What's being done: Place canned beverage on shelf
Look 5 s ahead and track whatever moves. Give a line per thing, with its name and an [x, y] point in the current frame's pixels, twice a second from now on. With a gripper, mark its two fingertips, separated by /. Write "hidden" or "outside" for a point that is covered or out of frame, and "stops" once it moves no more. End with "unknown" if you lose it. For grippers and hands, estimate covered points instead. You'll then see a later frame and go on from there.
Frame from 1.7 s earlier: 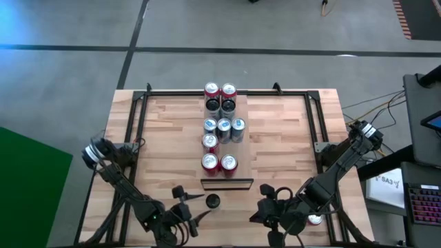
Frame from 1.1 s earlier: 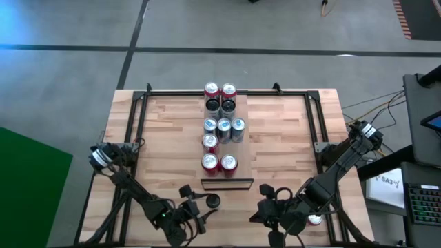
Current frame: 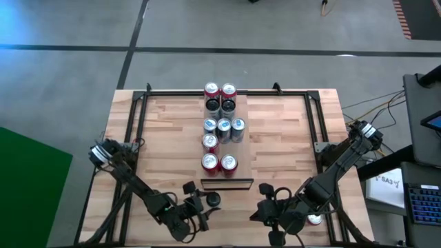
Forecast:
silver can with black top: [214, 202] [213, 218] [213, 231] [213, 230] [216, 228] [219, 227] [224, 222] [232, 214] [244, 184] [252, 140] [257, 111]
robot's left gripper: [215, 193]/[219, 205] [218, 211]/[219, 226] [219, 222]/[218, 238] [219, 222]/[218, 238] [222, 221]/[222, 237] [227, 217]/[227, 232] [227, 212]/[227, 235] [215, 200]/[215, 224] [205, 161]/[206, 183] [202, 128]/[206, 149] [201, 114]/[208, 133]
robot's right gripper: [250, 219]/[250, 219] [240, 220]/[240, 220] [235, 231]/[235, 229] [230, 241]/[227, 221] [224, 242]/[220, 219] [221, 238]/[217, 217] [220, 234]/[217, 219] [229, 224]/[226, 210] [240, 194]/[238, 179] [246, 150]/[247, 136] [251, 114]/[254, 103]

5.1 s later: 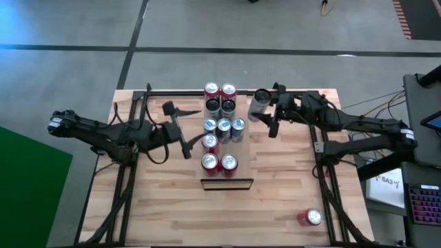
silver can with black top: [258, 105] [257, 106] [252, 108] [249, 109] stops
robot's left gripper: [201, 112]/[208, 131] [199, 108]/[207, 126] [193, 100]/[203, 117] [191, 95]/[202, 111] [191, 93]/[202, 108] stops
robot's right gripper: [251, 112]/[254, 101] [251, 112]/[253, 103] [246, 113]/[249, 104] [243, 114]/[246, 105] stops

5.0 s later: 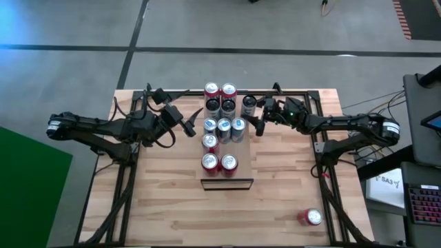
robot's right gripper: [241, 114]/[245, 103] [240, 111]/[244, 99] [239, 108]/[243, 96] [239, 105]/[243, 92] [242, 99]/[246, 86] [256, 99]/[260, 91] [261, 103]/[261, 103] [256, 106]/[257, 106] [254, 106]/[254, 106] [249, 109]/[250, 109] [249, 108]/[249, 108]

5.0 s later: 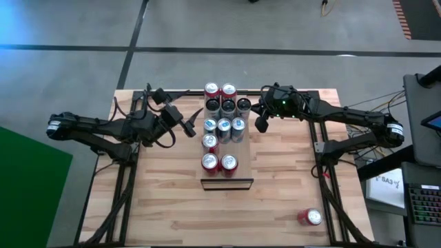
robot's left gripper: [190, 91]/[202, 106] [190, 91]/[202, 107] [193, 102]/[203, 119] [192, 112]/[201, 130] [191, 131]/[197, 151] [194, 151]/[198, 173] [195, 165]/[197, 188] [194, 173]/[195, 197] stops
robot's right gripper: [249, 108]/[249, 108] [252, 106]/[253, 106] [257, 117]/[257, 117] [258, 146]/[258, 145] [268, 194]/[268, 194] [300, 214]/[300, 214] [323, 222]/[323, 222] [318, 223]/[322, 220] [311, 221]/[325, 214] [306, 221]/[323, 214] [306, 221]/[319, 214]

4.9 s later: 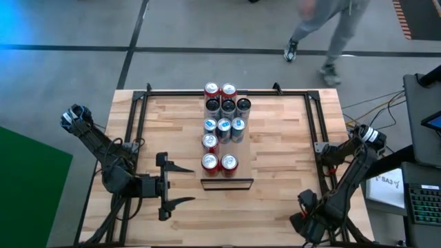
red soda can: [309, 217] [303, 201] [296, 186] [274, 158] [265, 143] [256, 144] [254, 147] [261, 142] [268, 144] [272, 152] [272, 152]
robot's left gripper: [193, 173]/[195, 196] [193, 172]/[195, 196] [194, 172]/[195, 195] [195, 169]/[197, 192] [199, 154]/[205, 175] [199, 137]/[207, 156] [194, 125]/[204, 144] [204, 126]/[211, 147] [218, 143]/[221, 166] [251, 148]/[253, 169] [262, 144]/[264, 164]
robot's right gripper: [305, 221]/[320, 214] [306, 217]/[319, 211] [295, 191]/[308, 184] [277, 162]/[287, 154] [269, 146]/[279, 137] [258, 146]/[266, 135] [257, 149]/[263, 137] [264, 144]/[269, 133] [274, 148]/[280, 134] [277, 159]/[282, 144] [277, 160]/[282, 144]

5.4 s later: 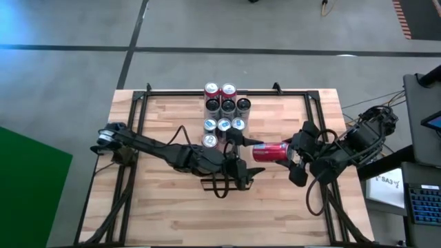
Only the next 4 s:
red soda can: [272, 152] [272, 151] [271, 148] [269, 150] [269, 150] [268, 151] [260, 162] [233, 170] [218, 174]
robot's left gripper: [263, 142]/[264, 165] [262, 137]/[263, 160] [267, 134]/[270, 156] [269, 139]/[271, 155] [269, 140]/[271, 156] [267, 142]/[269, 158] [262, 152]/[264, 169] [232, 162]/[235, 181] [217, 167]/[217, 186]
robot's right gripper: [277, 160]/[282, 144] [277, 159]/[282, 143] [275, 156]/[282, 141] [273, 158]/[279, 143] [274, 158]/[281, 140] [276, 155]/[280, 135] [280, 161]/[283, 140] [280, 160]/[283, 140] [264, 178]/[266, 156]

